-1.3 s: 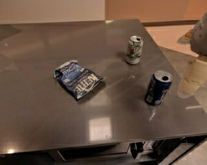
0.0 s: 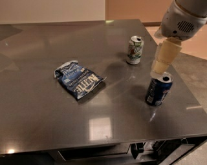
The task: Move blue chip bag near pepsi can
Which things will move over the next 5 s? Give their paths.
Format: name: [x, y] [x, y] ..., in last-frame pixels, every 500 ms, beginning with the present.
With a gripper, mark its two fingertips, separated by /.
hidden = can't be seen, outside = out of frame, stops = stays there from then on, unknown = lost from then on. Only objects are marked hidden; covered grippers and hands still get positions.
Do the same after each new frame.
blue chip bag: [78, 79] [78, 79] [78, 79] [78, 79] [78, 79] [78, 79] [78, 79] [79, 79] [83, 78] [88, 77] [93, 75]
robot gripper: [155, 77]/[156, 36] [132, 76]/[136, 37] [109, 75]/[117, 37] [91, 76]/[103, 41] [84, 83]/[98, 51] [79, 91]/[95, 61] [79, 95]/[94, 68] [84, 92]/[94, 73] [90, 88]/[96, 74] [96, 82]/[100, 73] [102, 76]/[104, 72]

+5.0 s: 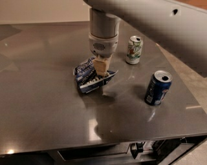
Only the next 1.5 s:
blue chip bag: [93, 75] [103, 76] [112, 79] [118, 82]
robot gripper: [102, 76]/[104, 72] [112, 77]/[114, 73] [122, 80]/[123, 76] [128, 83]/[130, 79]

